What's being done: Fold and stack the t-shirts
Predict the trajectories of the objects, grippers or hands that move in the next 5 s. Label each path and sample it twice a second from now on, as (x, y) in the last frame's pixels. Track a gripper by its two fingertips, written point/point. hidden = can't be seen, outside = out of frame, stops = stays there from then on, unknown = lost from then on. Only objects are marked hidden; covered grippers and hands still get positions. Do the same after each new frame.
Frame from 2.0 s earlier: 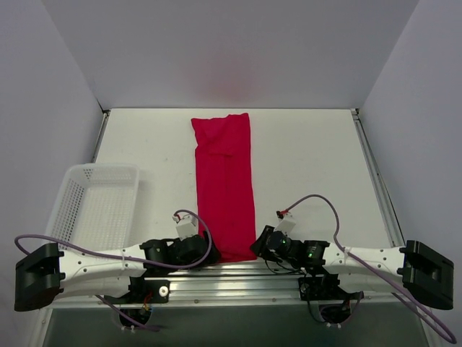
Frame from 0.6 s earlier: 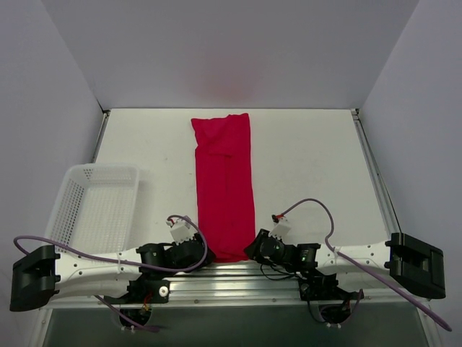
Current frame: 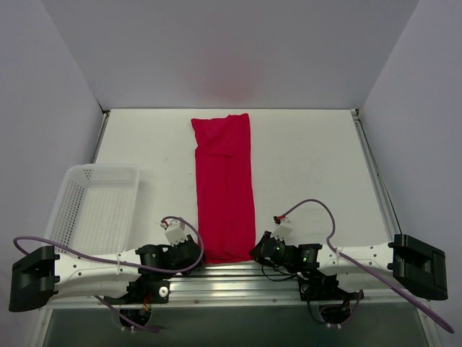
red t-shirt: (224, 187) (224, 187) (223, 177) (223, 168) (224, 165) (223, 161) stops
left gripper: (204, 260)/(200, 250) (199, 260)/(199, 256) (203, 232)/(202, 228) (208, 206)/(207, 203) (209, 186)/(207, 182) (205, 164)/(203, 161) (202, 146)/(192, 131) (200, 156)/(183, 133) (203, 183)/(184, 162) (207, 189)/(187, 170) (206, 191)/(192, 180)
right gripper: (250, 253)/(256, 259) (252, 252)/(256, 257) (248, 227)/(250, 231) (247, 202)/(249, 207) (241, 183)/(243, 188) (237, 167)/(240, 171) (236, 156)/(246, 160) (239, 166)/(255, 170) (239, 186)/(255, 190) (237, 190)/(250, 195) (242, 190)/(248, 194)

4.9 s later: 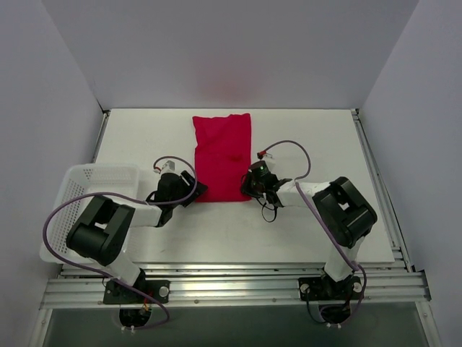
red t-shirt: (223, 158) (226, 168) (230, 179) (230, 176) (230, 172) (230, 171) (230, 171) (230, 170) (251, 158) (298, 134) (314, 133)
left gripper: (207, 188)/(186, 171) (205, 203)/(201, 200) (207, 202)/(201, 195) (208, 168)/(196, 154) (209, 133)/(190, 113) (202, 122)/(178, 99) (194, 132)/(170, 108) (202, 147)/(180, 124) (202, 148)/(180, 126) (201, 152)/(178, 130) (204, 154)/(182, 131)
right gripper: (242, 190)/(249, 194) (247, 198)/(251, 202) (251, 198)/(256, 202) (249, 169)/(258, 175) (246, 140)/(260, 147) (255, 137)/(272, 145) (263, 154)/(281, 163) (251, 166)/(265, 173) (274, 154)/(279, 158) (321, 132)/(324, 137) (333, 132)/(339, 141)

